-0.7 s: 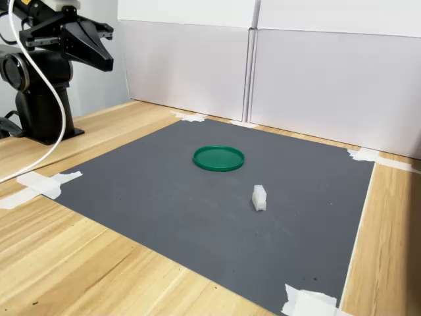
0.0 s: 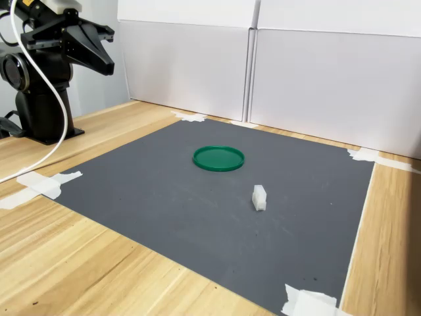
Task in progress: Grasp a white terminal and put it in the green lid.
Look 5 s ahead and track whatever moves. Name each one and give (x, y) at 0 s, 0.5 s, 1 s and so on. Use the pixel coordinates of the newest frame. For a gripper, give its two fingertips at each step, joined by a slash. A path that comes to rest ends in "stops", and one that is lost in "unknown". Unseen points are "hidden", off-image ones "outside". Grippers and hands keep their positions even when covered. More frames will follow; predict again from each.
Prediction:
white terminal block: (259, 197) (259, 197) (259, 197) (259, 197) (259, 197) (259, 197) (259, 197) (259, 197) (259, 197) (259, 197) (260, 170)
black robot gripper: (109, 71)/(111, 68) (141, 78)/(143, 75) (173, 85)/(175, 83) (205, 92)/(207, 90) (215, 125)/(216, 122) (237, 128)/(239, 125) (252, 150)/(246, 139) (264, 178)/(248, 159) (262, 196)/(249, 173) (266, 208)/(252, 186) (266, 178)/(253, 162)

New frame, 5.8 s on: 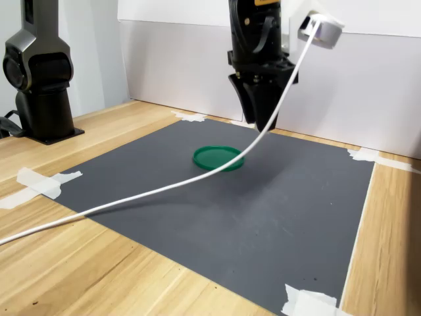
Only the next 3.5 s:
white terminal block: (261, 125) (221, 102) (216, 135) (218, 151) stops
black robot gripper: (266, 130)/(254, 122) (226, 105)/(213, 101) (220, 139)/(208, 133) (222, 155)/(209, 147) (241, 130)/(222, 124) outside outside (105, 77)/(108, 74)

